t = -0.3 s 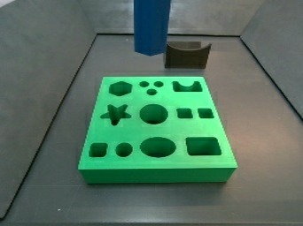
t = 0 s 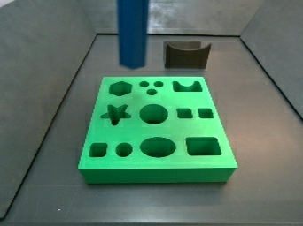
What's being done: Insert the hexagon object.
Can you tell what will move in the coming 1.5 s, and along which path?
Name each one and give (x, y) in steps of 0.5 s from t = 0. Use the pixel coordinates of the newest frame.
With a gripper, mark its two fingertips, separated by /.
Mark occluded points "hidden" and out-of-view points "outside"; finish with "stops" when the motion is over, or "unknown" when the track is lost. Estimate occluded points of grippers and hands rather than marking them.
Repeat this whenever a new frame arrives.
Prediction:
blue hexagonal peg: (133, 31) (117, 43) (117, 53) (120, 64)
robot gripper: outside (100, 26)/(134, 27) (101, 40)/(133, 42) (105, 58)/(135, 59)

